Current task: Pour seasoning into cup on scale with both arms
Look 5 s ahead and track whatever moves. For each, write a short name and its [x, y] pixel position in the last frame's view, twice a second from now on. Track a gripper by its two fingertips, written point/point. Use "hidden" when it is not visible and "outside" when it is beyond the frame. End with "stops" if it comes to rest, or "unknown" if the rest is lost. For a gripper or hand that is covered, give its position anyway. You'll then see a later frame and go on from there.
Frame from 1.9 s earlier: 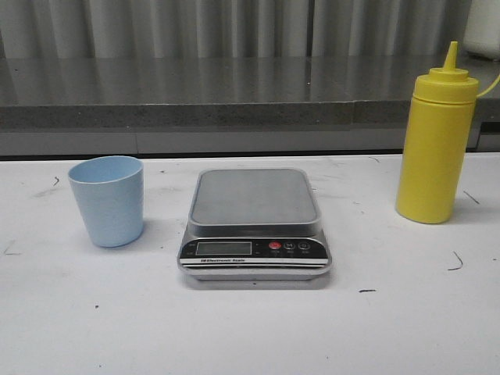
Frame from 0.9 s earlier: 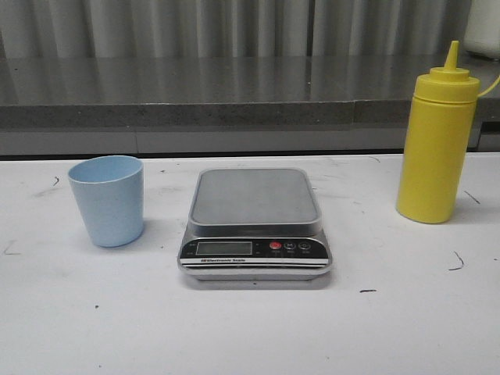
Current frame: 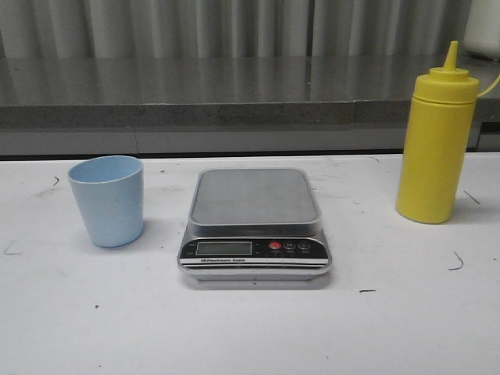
light blue cup: [108, 201] [108, 201] [108, 201] [108, 201] [108, 201] [108, 194] [139, 145] [248, 139] [258, 151] [247, 156] [245, 157]
left gripper: outside outside outside outside outside [59, 179]/[89, 173] [100, 132]/[114, 122] [209, 123]/[223, 117] [221, 134]/[235, 129] [208, 139]/[235, 134] [184, 60]/[229, 57]

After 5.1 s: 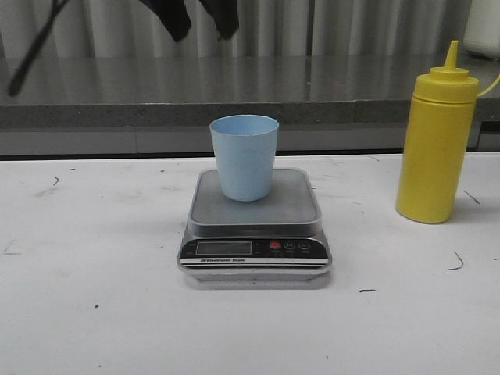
right gripper: outside outside outside outside outside outside outside [453, 147]/[488, 140] [410, 163]/[455, 149] [397, 171]/[437, 153] [384, 166]/[426, 152]

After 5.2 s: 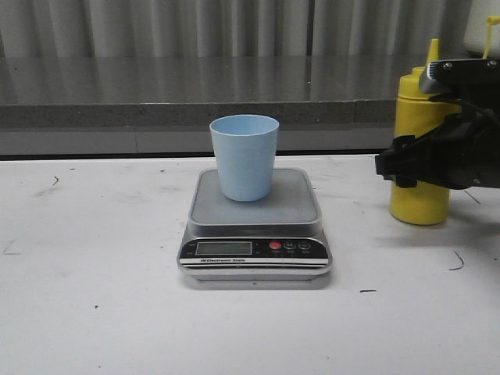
yellow squeeze bottle: [425, 143] [405, 110] [384, 77] [366, 60] [348, 51] [342, 46] [369, 52] [428, 13] [467, 37] [446, 87] [421, 99]
right gripper: [380, 165]/[422, 152] [378, 141]/[403, 121] [377, 117]/[384, 91] [379, 103]/[372, 76] [382, 95]/[366, 71] [383, 93]/[363, 69] [376, 112]/[374, 78] [383, 48]/[411, 42] [426, 69]/[458, 64] [404, 129]/[440, 118] [379, 133]/[416, 122]

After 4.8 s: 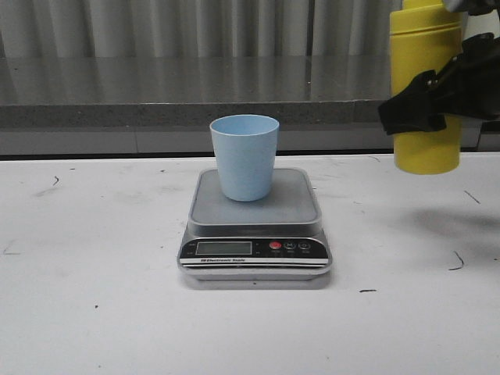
yellow squeeze bottle: [426, 82] [415, 121] [407, 138] stops
right gripper: [383, 118]/[420, 109] [375, 152]/[411, 139] [366, 164]/[405, 152] [375, 171]/[417, 155] [445, 202]/[465, 168] outside outside outside outside outside outside

